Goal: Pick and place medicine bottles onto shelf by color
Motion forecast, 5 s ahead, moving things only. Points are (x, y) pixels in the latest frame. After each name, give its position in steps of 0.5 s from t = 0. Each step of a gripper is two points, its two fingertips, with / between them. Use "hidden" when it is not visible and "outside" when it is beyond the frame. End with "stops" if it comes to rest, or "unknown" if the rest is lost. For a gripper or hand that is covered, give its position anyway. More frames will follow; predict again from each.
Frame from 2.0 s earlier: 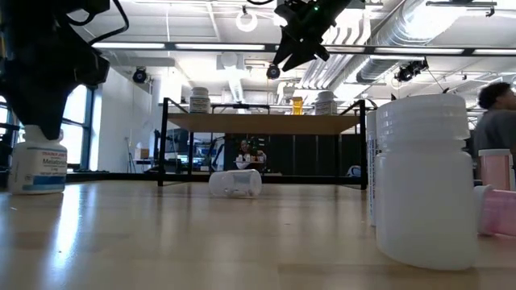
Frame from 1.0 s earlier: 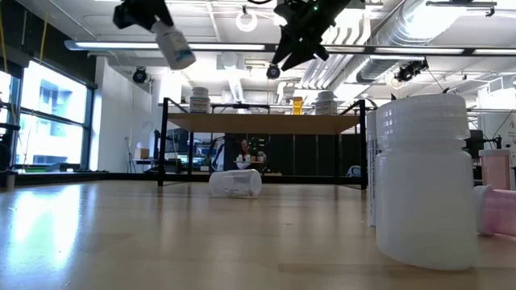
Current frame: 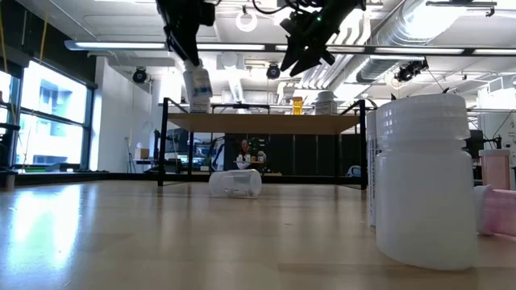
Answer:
white melatonin bottle with blue label: (197, 79) (196, 91) (193, 96) stops
robot's left gripper: (195, 70)/(197, 66) (194, 87)/(195, 84) (192, 91)/(193, 87) (193, 87)/(194, 82) (189, 62)/(191, 54) (187, 51)/(186, 37) (180, 58)/(176, 36) (169, 52)/(160, 23) (160, 38)/outside (148, 28)/outside (149, 29)/outside
robot's right gripper: (282, 72)/(290, 76) (283, 73)/(291, 77) (283, 73)/(291, 77) (282, 72)/(290, 77) (275, 66)/(283, 73) (271, 56)/(279, 66) (290, 56)/(300, 68) (330, 31)/(334, 53) (375, 12)/(359, 43) (410, 53)/(374, 79) (405, 112)/(368, 127)

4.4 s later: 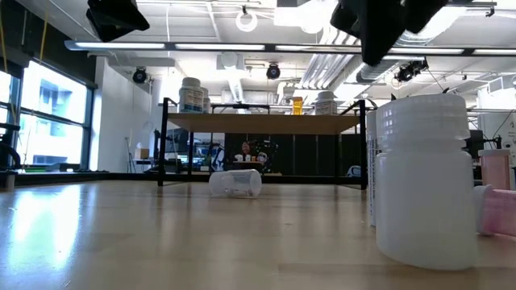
slim white graduated tube: (377, 168) (377, 168) (377, 168) (377, 168) (366, 160) (323, 124) (279, 88) (299, 78) (315, 76) (324, 86) (333, 95)
robot's left gripper: (148, 28)/outside (149, 29)/outside (149, 29)/outside (146, 33)/outside (144, 41)/(136, 6) (147, 64)/(140, 42) (161, 73)/(156, 58) (176, 75)/(177, 66) (191, 70)/(199, 62) (188, 75)/(198, 68) (188, 75)/(199, 68)
robot's right gripper: (408, 36)/(372, 66) (407, 104)/(370, 120) (400, 127)/(373, 137) (383, 129)/(372, 134) (371, 128)/(363, 133) (307, 95)/(308, 102) (280, 69)/(284, 75) (297, 61)/(300, 65) (323, 63)/(326, 66) (326, 57)/(329, 60) (333, 83)/(336, 85)

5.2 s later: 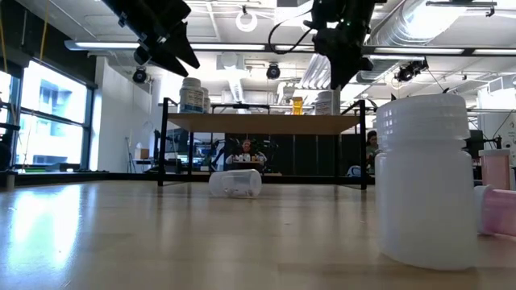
robot's left gripper: (188, 75)/(198, 68) (188, 75)/(198, 68) (191, 75)/(199, 65) (173, 85)/(176, 73) (112, 66)/(98, 45) (46, 52)/outside outside outside outside outside outside
robot's right gripper: (334, 91)/(337, 92) (335, 93)/(338, 95) (334, 93)/(340, 96) (323, 74)/(330, 78) (314, 62)/(321, 68) (307, 53)/(315, 60) stops

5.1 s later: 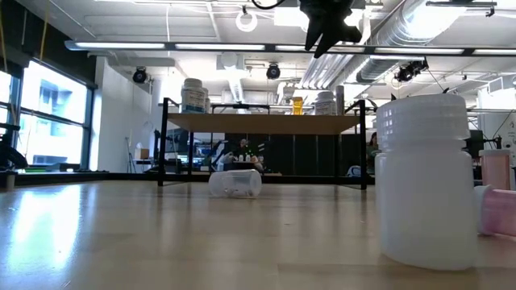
pale yellow translucent vial: hidden (24, 89) (138, 60) (176, 45) (205, 47) (225, 68) (231, 93) (231, 106) (230, 108) stops
robot's left gripper: outside (38, 76)/(17, 58) (142, 51)/(137, 39) (179, 35)/(180, 30) (204, 37)/(208, 34) (225, 63)/(230, 60) (230, 87)/(235, 84) (230, 101)/(235, 99) stops

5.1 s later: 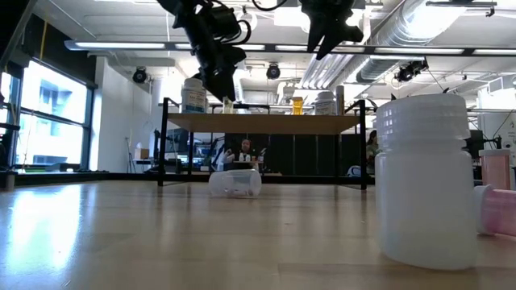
unlabelled translucent white bottle: (426, 182) (426, 182) (426, 182) (426, 182) (426, 182) (426, 182) (426, 182) (426, 182) (426, 182) (423, 177) (412, 153)
robot's left gripper: (226, 103)/(232, 100) (228, 102)/(235, 99) (230, 101)/(237, 98) (233, 89)/(240, 86) (232, 66)/(237, 60) (218, 57)/(221, 45) (194, 34)/(192, 14) (174, 32)/(169, 12) (164, 38)/(157, 20) stops
robot's right gripper: (310, 54)/(318, 60) (310, 54)/(318, 60) (310, 54)/(318, 60) (310, 54)/(318, 60) (321, 56)/(328, 62) (329, 38)/(336, 47) outside/(353, 15) outside outside/(381, 6) (435, 46)/(379, 91) (473, 142)/(403, 157)

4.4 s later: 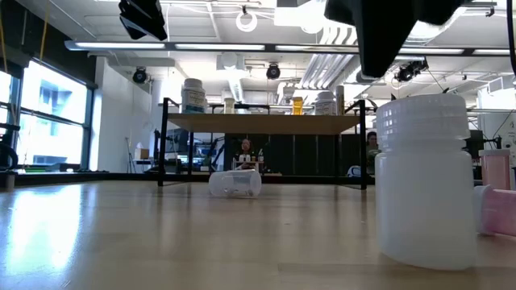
unlabelled translucent white bottle: (426, 182) (414, 158) (403, 134) (347, 86) (286, 41) (293, 54) (304, 72) (314, 86) (317, 98) (318, 102) (318, 102)
robot's left gripper: (164, 38)/(158, 20) (164, 39)/(157, 20) (164, 39)/(157, 20) (165, 43)/(159, 26) (170, 43)/(168, 29) (173, 51)/(173, 40) (174, 56)/(176, 46) (174, 61)/(178, 52) stops
robot's right gripper: (428, 29)/(377, 77) (476, 127)/(398, 149) (460, 144)/(421, 154) (344, 43)/(339, 69) (286, 27)/(292, 41) (293, 48)/(298, 54) (308, 73)/(312, 76) (314, 82)/(318, 86) (317, 91)/(321, 94) (319, 97)/(323, 99) (316, 96)/(321, 100)

